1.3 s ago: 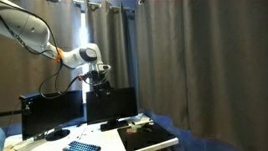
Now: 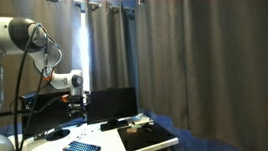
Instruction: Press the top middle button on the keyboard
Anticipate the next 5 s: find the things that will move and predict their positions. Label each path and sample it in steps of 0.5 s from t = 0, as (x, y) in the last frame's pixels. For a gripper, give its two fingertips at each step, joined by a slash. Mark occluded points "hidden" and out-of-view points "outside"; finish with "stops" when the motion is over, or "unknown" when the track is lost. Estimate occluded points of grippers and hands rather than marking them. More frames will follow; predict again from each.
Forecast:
gripper: (84, 119)/(74, 119) (85, 119)/(75, 119) (84, 123)/(74, 122) (83, 132)/(77, 131) (83, 136)/(82, 136) (84, 137)/(84, 137) (84, 139)/(84, 139) (84, 141)/(84, 141) stops

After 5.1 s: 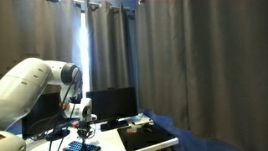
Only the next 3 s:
gripper: (85, 142)/(84, 142) (85, 142)/(84, 142) (85, 141)/(85, 141) (88, 136)/(85, 136) (90, 127)/(81, 127) (89, 115)/(79, 115) (88, 106)/(77, 106)

